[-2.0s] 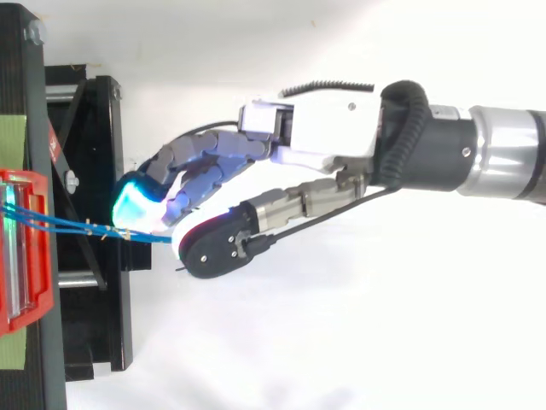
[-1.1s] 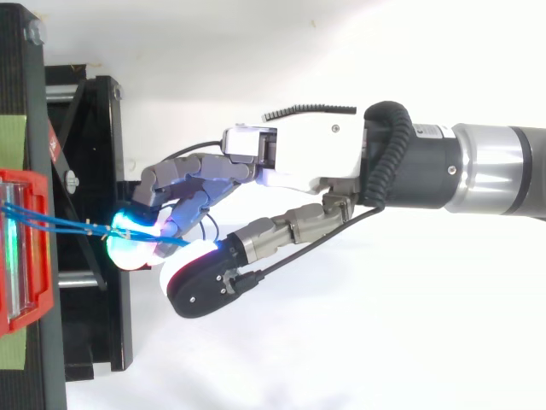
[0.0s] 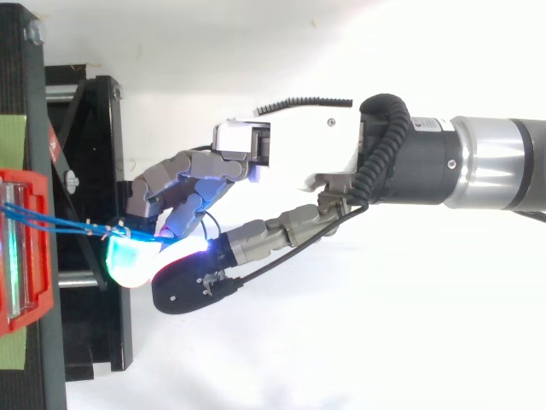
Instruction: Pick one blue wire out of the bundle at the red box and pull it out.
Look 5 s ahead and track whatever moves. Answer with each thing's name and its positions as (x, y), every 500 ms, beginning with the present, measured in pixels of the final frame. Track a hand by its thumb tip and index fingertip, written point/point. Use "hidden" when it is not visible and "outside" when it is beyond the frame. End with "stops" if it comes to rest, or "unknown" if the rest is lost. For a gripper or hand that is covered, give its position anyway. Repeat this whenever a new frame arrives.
blue wire: (109, 230) (108, 230) (108, 230) (108, 230) (109, 230) (113, 231) (121, 235) (128, 241) (135, 245) stops
blue wire: (108, 232) (108, 232) (108, 232) (108, 232) (109, 232) (113, 235) (121, 237) (128, 243) (135, 247) stops
blue wire: (108, 231) (108, 231) (108, 231) (110, 232) (112, 232) (116, 235) (125, 239) (131, 244) (140, 248) stops
robot hand: (154, 290)/(131, 281) (151, 282)/(131, 273) (147, 273)/(132, 265) (139, 263)/(125, 259) (127, 254)/(113, 254) (138, 281)/(116, 258) (139, 277)/(126, 266) (160, 287)/(149, 274) (169, 286)/(163, 278) (180, 294)/(173, 280) (201, 311)/(175, 279)

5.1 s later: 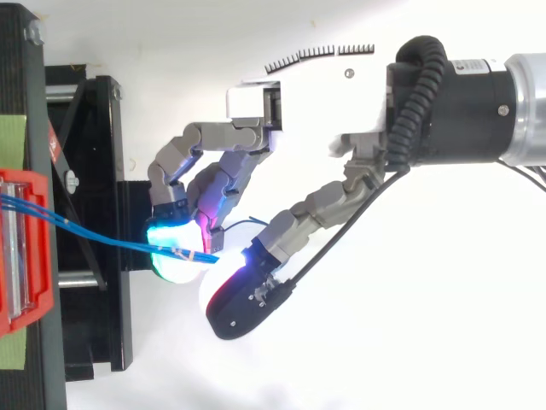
blue wire: (138, 243) (140, 243) (136, 239) (143, 244) (145, 244) (145, 243) (146, 245) (147, 248) (147, 252) (146, 257) (146, 261)
blue wire: (138, 246) (140, 245) (136, 241) (143, 247) (143, 250) (143, 247) (145, 252) (146, 259) (145, 263) (144, 267) (144, 271)
blue wire: (141, 247) (142, 246) (139, 242) (147, 248) (147, 253) (147, 249) (148, 254) (149, 261) (148, 265) (147, 270) (148, 274)
robot hand: (206, 314)/(176, 278) (179, 289)/(174, 277) (201, 306)/(174, 278) (179, 290)/(175, 278) (188, 292)/(180, 278) (188, 291)/(182, 278) (193, 292)/(186, 279) (199, 296)/(190, 282) (206, 308)/(196, 289) (213, 320)/(201, 296) (218, 326)/(206, 302)

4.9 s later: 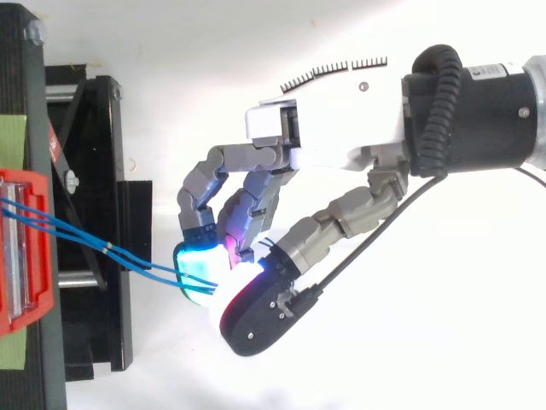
blue wire: (145, 261) (148, 261) (152, 260) (155, 261) (157, 272) (159, 274) (161, 262) (162, 249) (163, 225) (164, 213) (166, 212)
blue wire: (143, 271) (147, 271) (150, 266) (154, 268) (156, 277) (157, 281) (158, 277) (159, 272) (158, 253) (157, 243) (158, 241)
blue wire: (147, 273) (151, 274) (154, 269) (158, 271) (161, 280) (162, 284) (163, 280) (163, 275) (161, 255) (161, 244) (161, 243)
robot hand: (219, 329)/(206, 302) (214, 316)/(206, 303) (230, 323)/(212, 302) (222, 314)/(214, 302) (229, 329)/(219, 318) (230, 331)/(222, 325) (222, 314)/(219, 318) (213, 297)/(217, 311) (220, 282)/(212, 282) (222, 274)/(210, 267) (219, 269)/(210, 266)

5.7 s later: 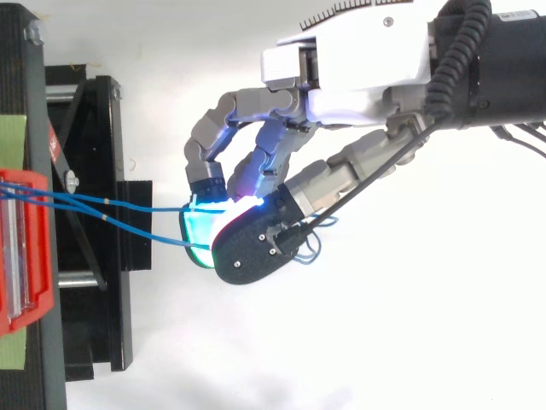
blue wire: (159, 239) (159, 240) (159, 240) (159, 241) (160, 241) (160, 242) (153, 244) (140, 242) (126, 240) stops
blue wire: (161, 241) (162, 244) (162, 247) (163, 250) (165, 256) (165, 264) (159, 265) (151, 262) (142, 259) (145, 256) (147, 254)
robot hand: (215, 261)/(211, 264) (217, 263)/(211, 263) (219, 264)/(211, 262) (226, 271)/(212, 261) (233, 277)/(213, 260) (230, 274)/(214, 260) (245, 290)/(215, 261) (237, 283)/(215, 262) (230, 277)/(216, 262) (206, 245)/(219, 259) (196, 231)/(221, 256)

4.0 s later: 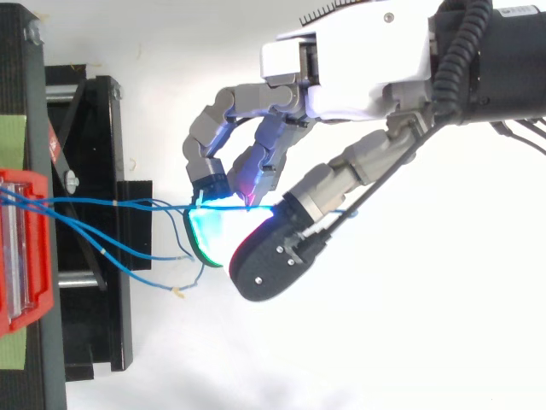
blue wire: (175, 208) (173, 205) (173, 203) (174, 201) (174, 200) (176, 198) (177, 196) (176, 197) (176, 196) (177, 195) (174, 187)
robot hand: (230, 277)/(216, 262) (206, 245)/(219, 259) (196, 231)/(221, 256) (196, 228)/(221, 254) (206, 238)/(222, 252) (207, 231)/(224, 249) (202, 227)/(224, 247) (218, 250)/(222, 247) (214, 245)/(223, 246) (205, 234)/(224, 246) (203, 249)/(203, 229)

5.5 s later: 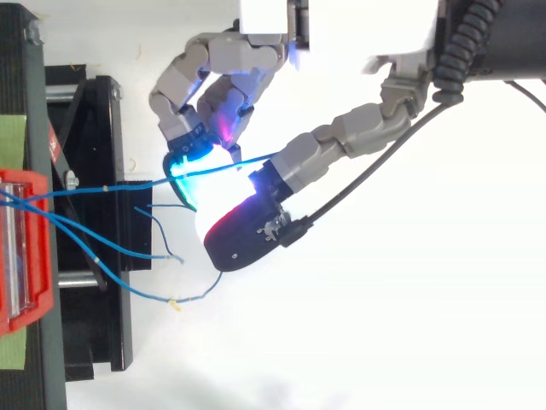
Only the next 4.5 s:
blue wire: (174, 178) (177, 167) (183, 159) (173, 134) (169, 122) (174, 132) (180, 142) (181, 143) (182, 144) (184, 148)
blue wire: (147, 264) (148, 261) (152, 257) (151, 253) (150, 252) (149, 255) (148, 257) (149, 255) stops
robot hand: (204, 247)/(198, 207) (209, 234)/(204, 191) (215, 230)/(206, 179) (205, 184)/(201, 131) (204, 158)/(203, 103) (210, 164)/(210, 112) (214, 173)/(218, 127) (207, 161)/(218, 130) (199, 149)/(218, 133) (201, 154)/(219, 136)

